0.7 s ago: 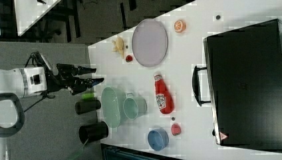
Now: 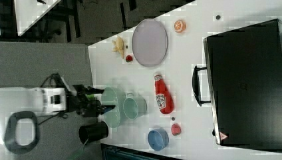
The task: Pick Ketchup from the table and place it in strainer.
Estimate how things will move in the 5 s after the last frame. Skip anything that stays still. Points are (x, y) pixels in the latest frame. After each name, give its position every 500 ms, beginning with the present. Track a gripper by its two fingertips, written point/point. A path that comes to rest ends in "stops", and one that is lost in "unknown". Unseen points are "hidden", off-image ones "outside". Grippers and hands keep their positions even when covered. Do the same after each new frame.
red ketchup bottle: (163, 95) (163, 95) (163, 95) (163, 95) (157, 96) (150, 96) (143, 97) (118, 97) (107, 103) (103, 107) (108, 109)
black robot gripper: (104, 91)/(115, 107) (127, 94)/(135, 101) (147, 97)/(152, 98) (159, 98)/(165, 99) (155, 98)/(161, 100) (150, 99)/(155, 100) (145, 99)/(150, 100) (119, 100)/(123, 101) (110, 105)/(113, 106) (104, 109)/(108, 109) (105, 109)/(109, 109)

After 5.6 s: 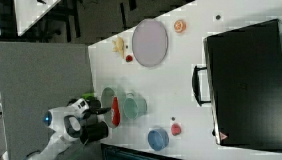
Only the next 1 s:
black robot gripper: (106, 109)/(111, 109) (91, 88)/(101, 93) (98, 73)/(112, 88)

